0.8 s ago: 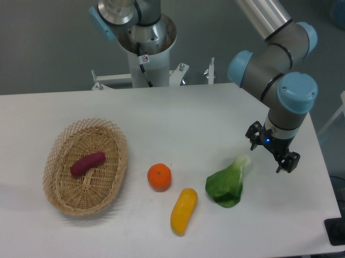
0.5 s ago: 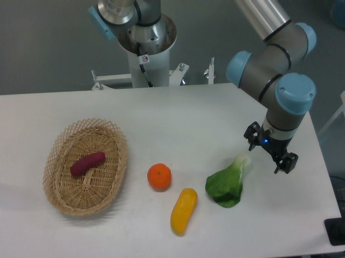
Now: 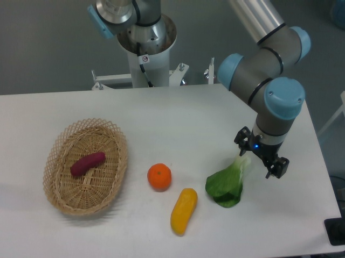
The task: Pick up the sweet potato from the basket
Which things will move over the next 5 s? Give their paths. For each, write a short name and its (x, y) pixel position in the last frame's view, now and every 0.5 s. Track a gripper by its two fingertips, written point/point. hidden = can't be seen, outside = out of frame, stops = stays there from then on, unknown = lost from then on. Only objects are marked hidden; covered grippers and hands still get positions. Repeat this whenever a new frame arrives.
purple sweet potato: (87, 164) (87, 164) (87, 164) (87, 164) (87, 164) (87, 164) (87, 164) (90, 165) (114, 165) (154, 163) (199, 159)
gripper: (268, 175)/(244, 154) (250, 184)/(224, 165) (211, 197)/(185, 178) (149, 198)/(127, 176) (110, 184)/(93, 161) (95, 179)/(78, 158) (90, 180)/(73, 160) (80, 172)/(80, 172) (99, 174)/(99, 174) (151, 174)/(151, 174) (196, 170)/(196, 170)

